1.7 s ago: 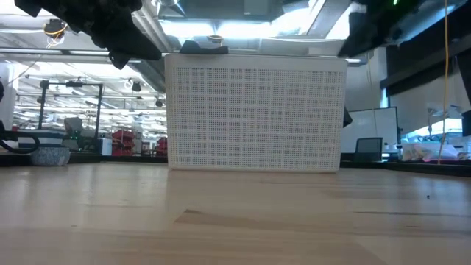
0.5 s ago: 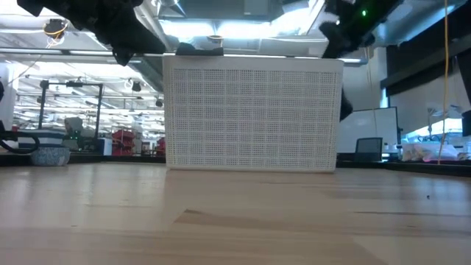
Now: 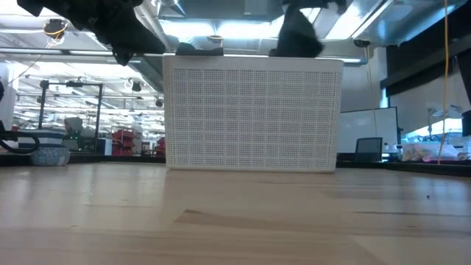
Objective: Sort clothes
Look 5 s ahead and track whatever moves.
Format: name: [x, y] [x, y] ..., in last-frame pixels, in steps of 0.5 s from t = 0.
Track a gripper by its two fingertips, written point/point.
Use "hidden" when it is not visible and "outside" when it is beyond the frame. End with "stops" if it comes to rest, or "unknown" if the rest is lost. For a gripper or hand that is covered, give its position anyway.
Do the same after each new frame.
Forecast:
dark garment: [296, 64] [295, 74] stops
left gripper: [164, 52]/[166, 48] [167, 43]/[170, 39] [170, 9]/[172, 6] [152, 6]/[154, 3] [131, 9]/[133, 5] [119, 13]/[121, 9] [112, 18]/[114, 14] [109, 24]/[111, 20] [110, 29]/[112, 25] [111, 32]/[112, 27] [112, 37]/[113, 32]
right gripper: [287, 13]/[291, 15] [279, 38]/[288, 41] outside outside [351, 6]/[352, 2] [352, 17]/[352, 13] [354, 33]/[353, 28] [355, 43]/[354, 38] [357, 52]/[356, 47] [363, 59]/[363, 55] [368, 59]/[368, 55]

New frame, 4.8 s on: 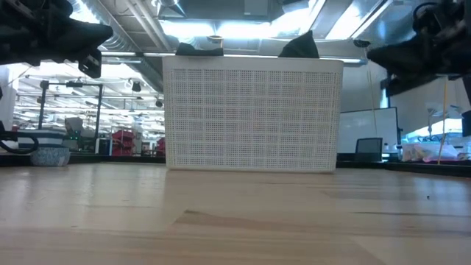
left gripper: [112, 34]/[113, 29] [113, 40]/[114, 35] [114, 45]/[115, 41] [115, 54]/[116, 50] stops
right gripper: [368, 57]/[367, 52] [369, 62]/[368, 57] [370, 67]/[369, 62] [370, 71]/[369, 66] stops

